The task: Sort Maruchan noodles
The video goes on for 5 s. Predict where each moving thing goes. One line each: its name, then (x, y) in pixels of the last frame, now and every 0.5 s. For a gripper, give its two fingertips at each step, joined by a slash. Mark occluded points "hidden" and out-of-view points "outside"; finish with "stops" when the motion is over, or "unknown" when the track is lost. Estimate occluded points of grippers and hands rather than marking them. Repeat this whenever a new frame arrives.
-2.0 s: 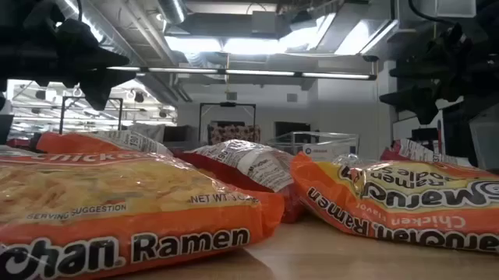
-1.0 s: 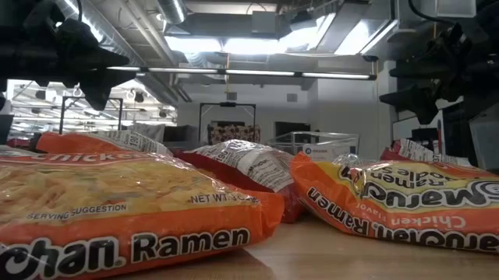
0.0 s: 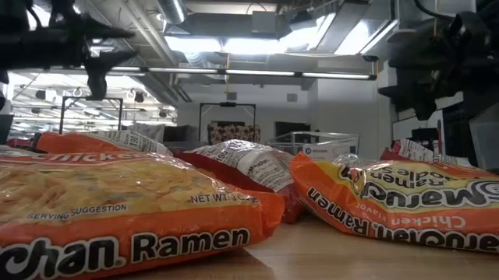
robot's left gripper: (141, 51)/(138, 37) (136, 45)/(134, 31) (132, 53)/(131, 39) (137, 8)/outside outside (139, 89)/(145, 78) (118, 140)/(121, 136) (115, 167)/(119, 165) (117, 179)/(120, 179) (115, 172)/(116, 172) (143, 117)/(144, 117)
robot's right gripper: (388, 69)/(380, 94) (385, 67)/(380, 96) (382, 69)/(379, 98) (380, 71)/(379, 100) (379, 70)/(379, 98) (379, 71)/(379, 99) (379, 78)/(380, 105) stops

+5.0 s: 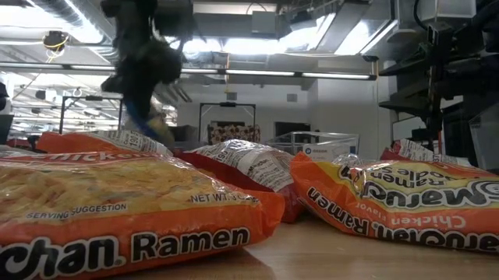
blue ramen packet: (150, 126) (203, 92) (207, 128) (200, 145) hidden hidden hidden hidden hidden hidden hidden
blue ramen packet: (16, 162) (16, 162) (16, 162) (16, 162) (16, 162) (16, 162) (16, 162) (16, 162) (16, 162) (29, 154) (62, 137)
robot's left gripper: (143, 117)/(144, 117) (198, 85)/(199, 84) (204, 126)/(205, 125) (201, 150)/(204, 150) (176, 128)/(184, 126) (138, 64)/(140, 49) (83, 140)/(76, 131) (32, 185)/(21, 177) (20, 190)/(14, 187) (28, 179)/(28, 179) (91, 123)/(91, 123)

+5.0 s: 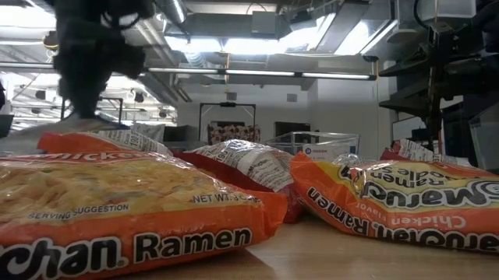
blue ramen packet: (62, 137) (150, 114) (193, 88) (219, 111) (221, 123) (222, 133) (224, 131) (214, 136) (203, 141) (193, 146) (193, 144)
robot's left gripper: (91, 123)/(91, 123) (156, 82)/(156, 82) (191, 61)/(192, 61) (216, 88)/(216, 88) (225, 103)/(225, 103) (218, 116)/(218, 116) (220, 115)/(220, 115) (214, 131)/(214, 131) (188, 144)/(188, 144) (180, 148)/(181, 148) (203, 105)/(207, 103)

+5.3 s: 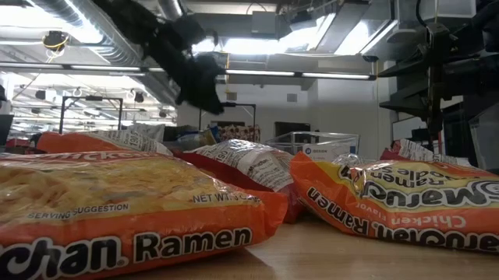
blue ramen packet: hidden hidden hidden hidden hidden hidden hidden hidden hidden (186, 122) (187, 103)
robot's left gripper: (219, 116)/(223, 114) (194, 153)/(198, 153) (200, 147)/(205, 147) (205, 124)/(209, 122) (172, 89)/(174, 79) (169, 138)/(175, 128) (166, 179)/(176, 174) (168, 185)/(176, 179) (177, 167)/(178, 166) (196, 101)/(196, 101) (200, 59)/(201, 59)

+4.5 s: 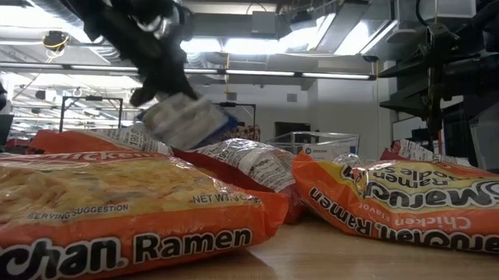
blue ramen packet: (186, 122) (187, 103) (193, 98) (203, 112) (209, 110) (207, 117) (205, 127) (203, 133) (198, 136) (195, 140) (194, 139)
robot's left gripper: (196, 101)/(196, 101) (200, 59)/(201, 59) (192, 72)/(193, 72) (208, 94)/(208, 94) (212, 91)/(212, 91) (212, 98)/(212, 99) (216, 112)/(216, 112) (209, 124)/(209, 124) (205, 129)/(207, 132) (189, 130)/(192, 134) (191, 105)/(196, 105)

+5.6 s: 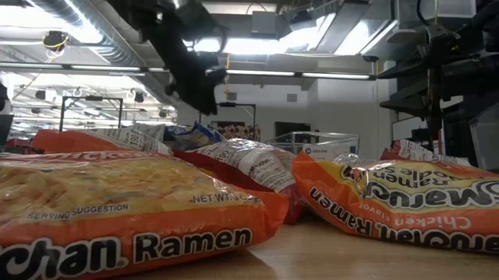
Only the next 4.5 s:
robot's left gripper: (209, 115)/(216, 115) (195, 136)/(201, 136) (196, 134)/(203, 134) (201, 118)/(208, 116) (168, 80)/(172, 72) (135, 39)/(137, 26) (108, 46)/(107, 25) (57, 94)/(48, 68) (35, 160)/(11, 149) (27, 197)/outside
robot's right gripper: (378, 83)/(381, 108) (378, 83)/(381, 108) (378, 83)/(381, 108) (378, 83)/(381, 108) (377, 85)/(381, 109) (374, 98)/(380, 121) stops

